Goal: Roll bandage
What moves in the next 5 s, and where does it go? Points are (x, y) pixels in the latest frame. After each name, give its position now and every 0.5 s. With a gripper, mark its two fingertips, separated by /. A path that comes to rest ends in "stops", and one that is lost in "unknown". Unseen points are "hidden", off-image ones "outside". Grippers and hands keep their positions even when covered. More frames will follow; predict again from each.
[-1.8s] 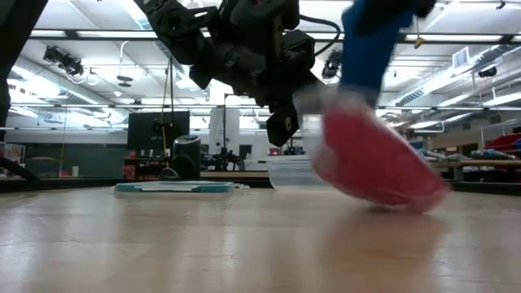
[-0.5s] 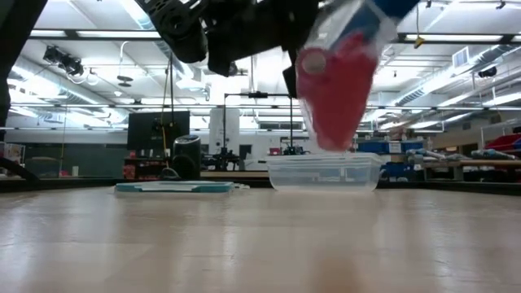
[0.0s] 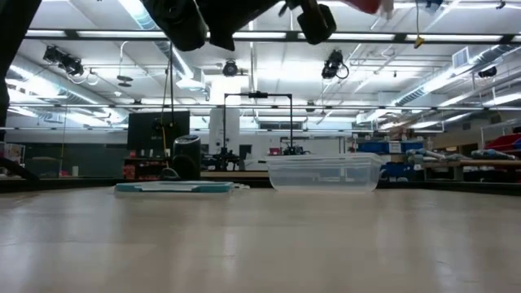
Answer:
clear zip bag: (376, 0) (407, 55) (392, 91) (397, 54) (394, 34) (391, 31) (446, 32) (455, 30) (455, 34) (450, 52) (443, 70)
pink bandage roll: (358, 0) (364, 76) (355, 112) (368, 68) (366, 49) (363, 45) (457, 45) (480, 42) (479, 49) (455, 66) (434, 76)
red bandage roll: (379, 0) (401, 93) (402, 128) (424, 80) (422, 60) (418, 55) (497, 37) (514, 33) (517, 38) (513, 55) (495, 60)
blue bandage roll: (423, 0) (419, 15) (436, 34) (450, 10) (450, 0) (444, 0) (437, 0) (434, 0) (429, 0) (416, 4) (395, 17)
robot's left gripper: outside outside (374, 10)/(374, 10) outside outside outside outside outside outside (369, 21)/(369, 21) (365, 39)/(365, 39)
robot's right gripper: outside outside (429, 7)/(426, 14) outside outside outside/(474, 11) outside outside outside outside outside

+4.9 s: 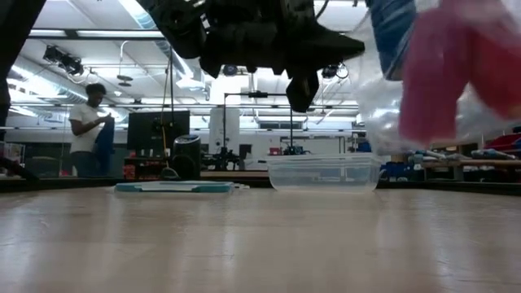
clear zip bag: (444, 72) (442, 62) (440, 53) (434, 71) (425, 54) (430, 41) (416, 53) (383, 70) (383, 85) (386, 95) (381, 97)
pink bandage roll: (435, 77) (432, 70) (430, 63) (427, 77) (414, 60) (429, 47) (401, 68) (347, 83) (345, 101) (351, 112) (348, 112)
red bandage roll: (497, 61) (489, 55) (482, 49) (484, 67) (465, 65) (483, 35) (456, 55) (392, 92) (390, 112) (397, 123) (393, 126)
blue bandage roll: (396, 18) (392, 15) (389, 13) (388, 19) (388, 11) (382, 2) (382, 0) (394, 10) (405, 25) (412, 36) (416, 39)
robot's left gripper: (363, 45)/(363, 45) (363, 43)/(363, 43) (368, 26)/(368, 26) (357, 43)/(357, 43) (361, 26)/(361, 26) (360, 22)/(360, 22) (361, 9)/(361, 9) (360, 13)/(360, 13) (358, 35)/(358, 35) stops
robot's right gripper: outside outside outside/(425, 3) outside outside outside outside outside outside (434, 0)/(430, 22) (448, 13)/(438, 30)

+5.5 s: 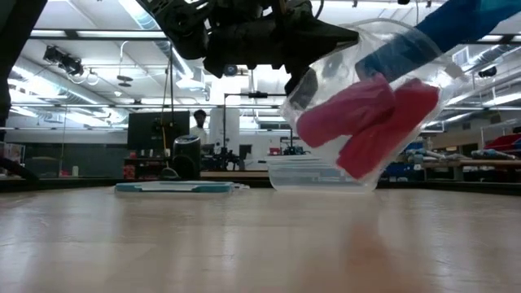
clear zip bag: (375, 99) (372, 97) (371, 95) (372, 94) (374, 93) (366, 85) (333, 72) (341, 60) (375, 65) (388, 68) (377, 58)
pink bandage roll: (346, 112) (344, 107) (341, 105) (343, 106) (344, 107) (330, 99) (300, 74) (308, 62) (343, 71) (353, 77) (339, 67)
red bandage roll: (388, 129) (387, 126) (384, 125) (386, 124) (390, 123) (372, 118) (323, 105) (338, 87) (391, 84) (397, 90) (370, 87)
blue bandage roll: (419, 42) (416, 42) (414, 41) (411, 39) (407, 37) (383, 35) (367, 36) (385, 16) (403, 4) (397, 5) (391, 2)
robot's left gripper: (358, 36)/(358, 36) (357, 31)/(357, 31) (356, 30)/(356, 30) (356, 28)/(356, 28) (355, 29)/(355, 29) (356, 30)/(356, 30) (360, 16)/(360, 16) (363, 11)/(363, 11) (369, 12)/(369, 12) (379, 6)/(379, 6) outside
robot's right gripper: outside/(405, 3) (433, 7)/(416, 27) (465, 25)/(437, 49) (465, 36)/(448, 49) (460, 31)/(450, 44) (416, 34)/(412, 46) (398, 49)/(394, 62) (417, 26)/(413, 45) outside/(445, 18) outside/(448, 7) outside/(446, 21)

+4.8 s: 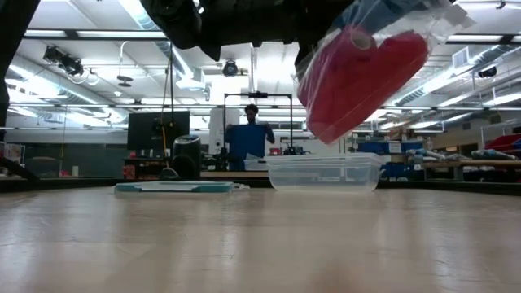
clear zip bag: (376, 57) (378, 58) (400, 71) (424, 84) (425, 103) (417, 120) (419, 118) (419, 112) (426, 110) (429, 109) (424, 106)
pink bandage roll: (338, 67) (340, 68) (368, 86) (397, 105) (406, 125) (393, 138) (381, 136) (375, 133) (388, 135) (399, 134) (392, 130)
red bandage roll: (368, 87) (373, 88) (407, 100) (444, 112) (453, 134) (439, 150) (439, 149) (427, 147) (442, 143) (458, 139) (451, 138)
blue bandage roll: (391, 2) (391, 3) (411, 4) (433, 4) (435, 19) (420, 43) (420, 54) (424, 49) (427, 49) (433, 49) (441, 45)
robot's left gripper: outside outside outside (402, 12)/(402, 12) (407, 48)/(407, 48) (394, 86)/(394, 86) (393, 76)/(393, 76) (395, 65)/(395, 65) (394, 56)/(394, 56) (394, 53)/(394, 53) (394, 44)/(394, 44)
robot's right gripper: outside/(444, 8) outside/(444, 6) outside outside outside/(478, 13) (443, 29)/(445, 44) (461, 35)/(459, 51) (505, 27)/(490, 58) outside/(479, 28) outside outside

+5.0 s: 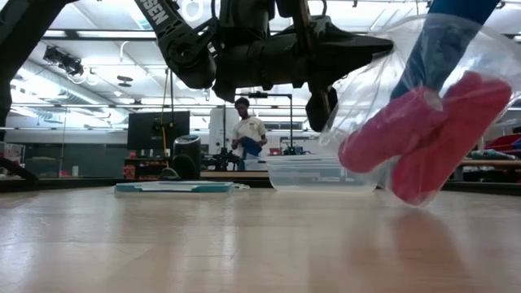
clear zip bag: (423, 106) (420, 106) (417, 102) (414, 99) (422, 91) (467, 75) (480, 80) (480, 73) (475, 74) (472, 70) (477, 63)
pink bandage roll: (392, 129) (389, 129) (385, 125) (381, 120) (389, 113) (444, 95) (477, 91) (469, 90) (464, 93) (451, 92) (445, 89)
red bandage roll: (450, 138) (448, 138) (443, 136) (438, 134) (449, 122) (511, 77) (519, 71) (519, 62) (519, 68) (519, 67) (510, 56)
blue bandage roll: (441, 45) (441, 44) (443, 42) (445, 40) (448, 33) (454, 7) (446, 3) (441, 0) (439, 9) (432, 6) (421, 0)
robot's left gripper: (394, 43)/(394, 43) (394, 42)/(394, 42) (394, 41)/(394, 41) (394, 37)/(394, 37) (393, 30)/(393, 30) (402, 23)/(402, 23) (396, 43)/(396, 43) (395, 34)/(395, 34) (395, 32)/(395, 32) (394, 25)/(394, 25) (389, 37)/(389, 37)
robot's right gripper: outside outside outside (499, 70)/(504, 86) (516, 68)/(515, 70) outside outside outside outside outside outside

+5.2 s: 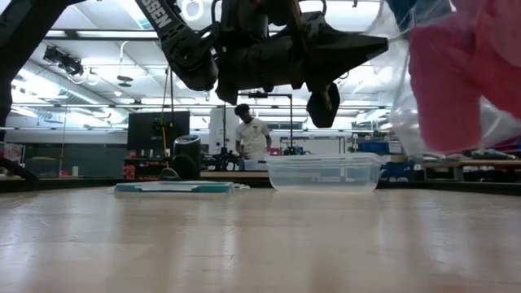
clear zip bag: (480, 61) (464, 65) (437, 77) (446, 74) (436, 73) (419, 83) (402, 92) (388, 97) (392, 98) (402, 98) (388, 98)
pink bandage roll: (446, 86) (421, 91) (415, 106) (433, 100) (419, 95) (388, 102) (358, 109) (353, 110) (355, 112) (361, 115) (346, 112)
red bandage roll: (505, 50) (488, 63) (476, 79) (490, 77) (474, 87) (441, 105) (409, 123) (398, 132) (404, 134) (415, 133) (392, 133)
blue bandage roll: (417, 0) (409, 0) (404, 19) (410, 29) (408, 27) (417, 29) (426, 32) (424, 44) (435, 38) (438, 35) (426, 38)
robot's left gripper: (387, 45)/(387, 45) (385, 44)/(385, 44) (382, 35)/(382, 35) (382, 31)/(382, 31) (381, 30)/(381, 30) (381, 33)/(381, 33) stops
robot's right gripper: outside outside outside outside outside outside outside (413, 38)/(413, 38) outside outside (456, 29)/(455, 41)

